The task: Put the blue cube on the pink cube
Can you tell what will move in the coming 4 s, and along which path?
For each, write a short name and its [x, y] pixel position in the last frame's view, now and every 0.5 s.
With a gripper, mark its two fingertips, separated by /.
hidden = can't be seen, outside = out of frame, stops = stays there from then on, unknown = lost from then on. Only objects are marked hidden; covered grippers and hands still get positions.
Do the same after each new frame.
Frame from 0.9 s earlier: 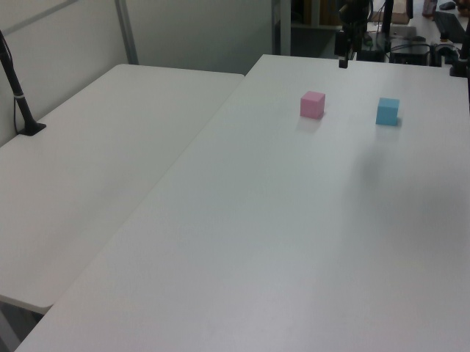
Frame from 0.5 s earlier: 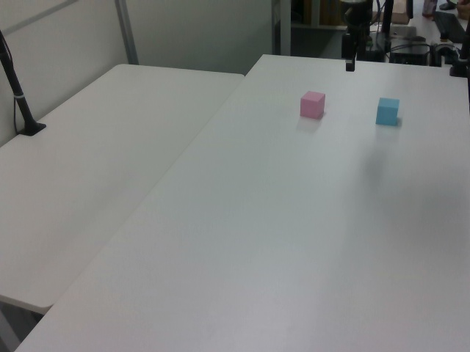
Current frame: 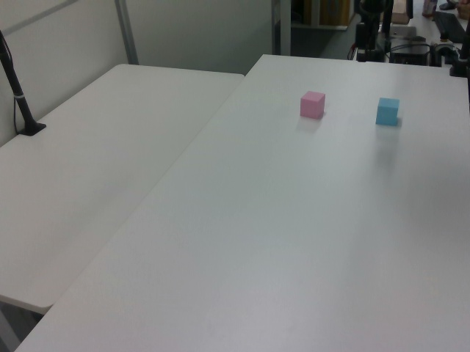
blue cube: [388, 111] [388, 111] [388, 111] [388, 111] [383, 104] [358, 76] [330, 76] [317, 88] [315, 87]
robot gripper: [361, 61]/[366, 51] [386, 75]/[388, 64] [399, 98]/[400, 88] [392, 112]/[394, 101] [385, 109]/[387, 98] [358, 80]/[362, 69] [329, 79]/[334, 69] [316, 89]/[323, 79] [314, 88]/[324, 78]

